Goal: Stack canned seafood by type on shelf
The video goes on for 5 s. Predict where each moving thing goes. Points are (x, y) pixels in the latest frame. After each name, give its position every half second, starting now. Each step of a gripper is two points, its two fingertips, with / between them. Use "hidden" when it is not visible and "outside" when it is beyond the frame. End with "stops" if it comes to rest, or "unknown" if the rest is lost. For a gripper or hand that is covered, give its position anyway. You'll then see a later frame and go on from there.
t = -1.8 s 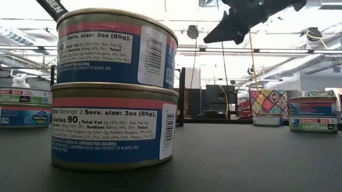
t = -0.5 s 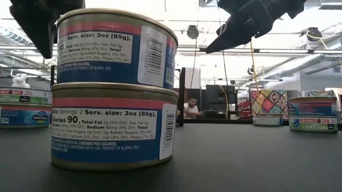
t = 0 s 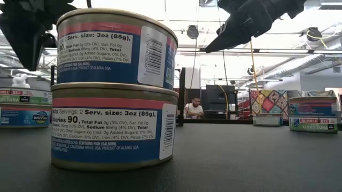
blue and pink salmon can: (24, 116) (24, 116) (30, 116) (37, 116) stops
left gripper: (29, 70)/(35, 70) (15, 90)/(28, 90) (46, 88)/(59, 88) (76, 85)/(90, 85) (96, 87)/(108, 87) (104, 91)/(116, 91) (106, 93)/(118, 93) (106, 94)/(118, 94) (105, 94)/(117, 94) (102, 96)/(114, 96) (97, 101)/(108, 101)
right gripper: (205, 50)/(207, 53) (205, 52)/(207, 54) (205, 51)/(207, 54) (205, 51)/(207, 54) (206, 53)/(209, 56) (191, 59)/(193, 62) (180, 64)/(181, 67) (178, 67)/(180, 70) stops

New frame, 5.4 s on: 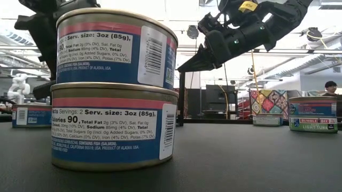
left gripper: (94, 104)/(106, 104) (91, 109)/(103, 109) (94, 99)/(101, 99) (100, 87)/(105, 87) (109, 75)/(114, 75) (114, 68)/(119, 68) (113, 65)/(118, 65) stops

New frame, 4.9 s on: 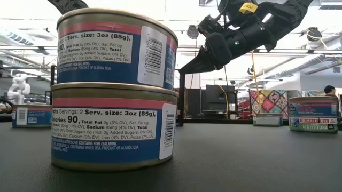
blue and pink salmon can: (37, 116) (37, 116) (37, 116) (37, 116) (37, 116) (39, 116) (43, 116) (45, 116) (45, 116) hidden hidden
left gripper: (112, 65)/(117, 65) (113, 64)/(118, 64) (99, 63)/(104, 63) (76, 74)/(82, 73) (45, 92)/(53, 91) (28, 107)/(38, 103) (34, 113)/(44, 106) (39, 113)/(47, 106) (47, 108)/(54, 102) (62, 98)/(71, 94) (78, 89)/(89, 86)
right gripper: (179, 71)/(181, 74) (179, 71)/(181, 74) (179, 71)/(180, 74) (177, 68)/(179, 71) (176, 60)/(177, 64) (174, 54)/(176, 58) stops

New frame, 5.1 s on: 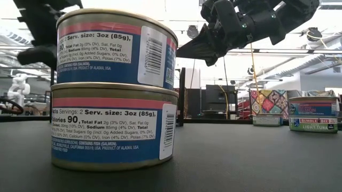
left gripper: (81, 87)/(92, 84) (97, 87)/(108, 85) (108, 83)/(119, 81) (114, 77)/(124, 76) (112, 75)/(122, 73) (110, 70)/(117, 69) (107, 64)/(113, 64) (106, 59)/(111, 59) (98, 57)/(103, 57) (71, 60)/(77, 60) (0, 70)/(0, 70)

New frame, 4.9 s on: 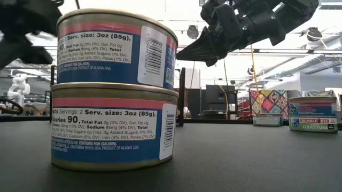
blue and pink salmon can: hidden hidden hidden hidden hidden hidden (19, 83) (61, 87) hidden hidden hidden
left gripper: (0, 70)/(0, 70) outside outside outside outside outside (35, 70)/(49, 67) (77, 76)/(89, 74) (98, 84)/(108, 82) (91, 94)/(100, 92) (86, 101)/(95, 99)

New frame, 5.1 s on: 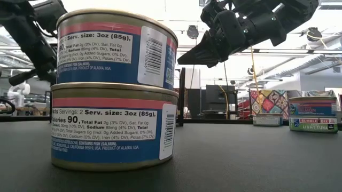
left gripper: (85, 102)/(94, 100) (87, 102)/(96, 101) (89, 104)/(98, 102) (90, 105)/(99, 103) (92, 101)/(100, 100) (95, 101)/(100, 101) (95, 100)/(100, 100) (95, 98)/(100, 98) (97, 79)/(102, 79) (99, 60)/(104, 60) outside

